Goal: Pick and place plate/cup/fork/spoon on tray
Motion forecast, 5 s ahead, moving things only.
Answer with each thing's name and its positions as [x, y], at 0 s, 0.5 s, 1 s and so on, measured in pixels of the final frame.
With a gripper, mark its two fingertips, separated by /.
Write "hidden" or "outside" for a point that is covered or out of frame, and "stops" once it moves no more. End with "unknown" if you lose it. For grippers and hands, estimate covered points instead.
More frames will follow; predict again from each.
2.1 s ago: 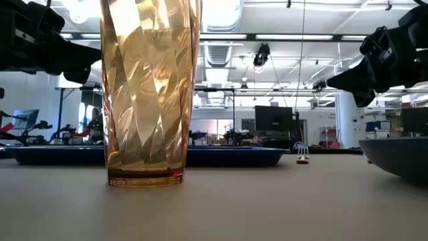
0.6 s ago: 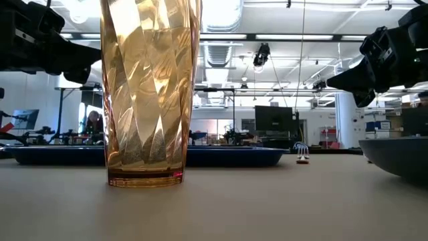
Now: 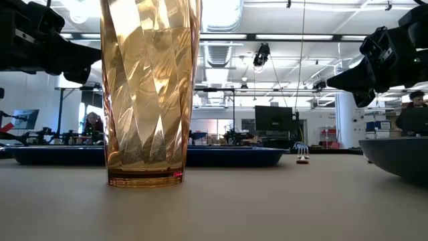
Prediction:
robot's left gripper: [99, 59]/[99, 59] [99, 59]/[99, 59] [99, 59]/[99, 59] [99, 59]/[99, 59] [99, 23]/[99, 23] outside outside outside outside [98, 3]/[98, 3] outside
robot's right gripper: [317, 106]/[317, 106] [317, 106]/[317, 106] [317, 105]/[317, 105] [314, 73]/[314, 73] [322, 28]/[322, 28] [309, 19]/[309, 19] outside outside [276, 2]/[278, 11] [266, 28]/[270, 37] [287, 44]/[291, 53]

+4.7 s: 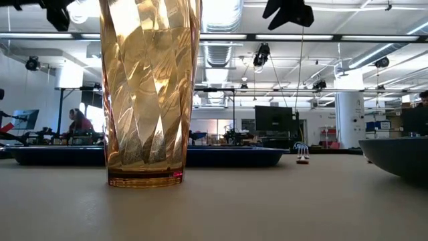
robot's right gripper: [258, 30]/[262, 39] [317, 54]/[322, 61] [269, 37]/[275, 52] [224, 24]/[230, 45] [206, 8]/[214, 38] outside/[191, 1] [180, 3]/[187, 31] [179, 41]/[186, 63] [180, 44]/[188, 65] [184, 38]/[195, 65] [172, 19]/[183, 52]

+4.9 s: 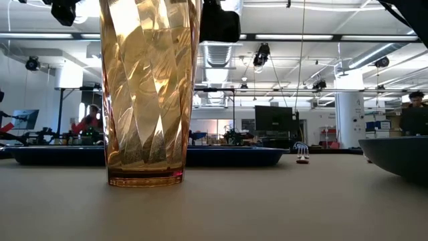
amber faceted cup: [149, 84] [149, 84] [150, 83] [155, 75] [160, 62] [169, 67] [179, 71] [196, 88] [216, 108] [232, 124] [231, 124]
robot's right gripper: [175, 21]/[185, 54] [167, 22]/[177, 55] [157, 42]/[167, 72] [168, 93]/[175, 107] [164, 68]/[164, 68] [189, 54]/[189, 54] [177, 72]/[177, 72] [226, 103]/[226, 103] [235, 116]/[235, 116] [228, 128]/[228, 128] [225, 126]/[227, 126]

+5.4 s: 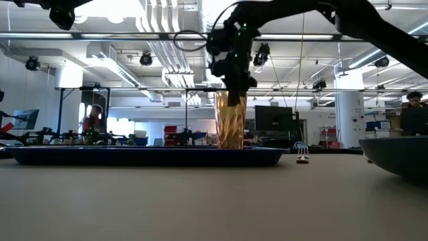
dark grey plate: [421, 158] [421, 158] [421, 158] [421, 158] [421, 158] [421, 158] [421, 158] [421, 158] [421, 158] [421, 158] [386, 134]
robot's right gripper: [225, 110]/[227, 111] [241, 49]/[245, 53] [258, 11]/[264, 24] [350, 60]/[354, 70] [369, 123]/[367, 129] [345, 138]/[341, 149] [381, 160]/[373, 167] [363, 148]/[355, 157] [355, 161]/[346, 169] [365, 173]/[355, 181] [366, 182]/[360, 186]

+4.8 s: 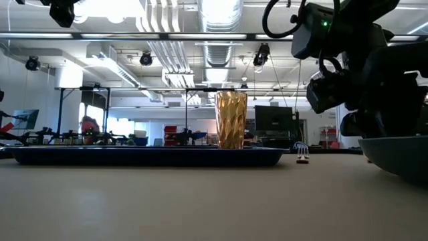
dark grey plate: [421, 158] [333, 98] [244, 38] [173, 9] [139, 42] [131, 89] [140, 116] [149, 129] [143, 130] [142, 139] [142, 146]
robot's right gripper: [369, 180]/[359, 187] [335, 171]/[335, 172] [213, 61]/[213, 61] [199, 33]/[199, 33] [175, 62]/[175, 62] [166, 102]/[166, 102] [173, 112]/[173, 112] [178, 127]/[178, 127] [172, 124]/[172, 124] [172, 124]/[173, 125] [164, 103]/[167, 107]

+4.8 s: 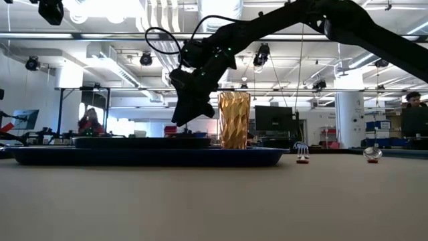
robot's right gripper: [169, 121]/[172, 124] [176, 43]/[178, 48] [240, 20]/[243, 24] [252, 61]/[255, 63] [258, 90]/[261, 90] [279, 85]/[279, 85] [302, 85]/[302, 85] [242, 85]/[242, 85] [187, 110]/[187, 110] [174, 135]/[174, 135] [175, 140]/[176, 140]

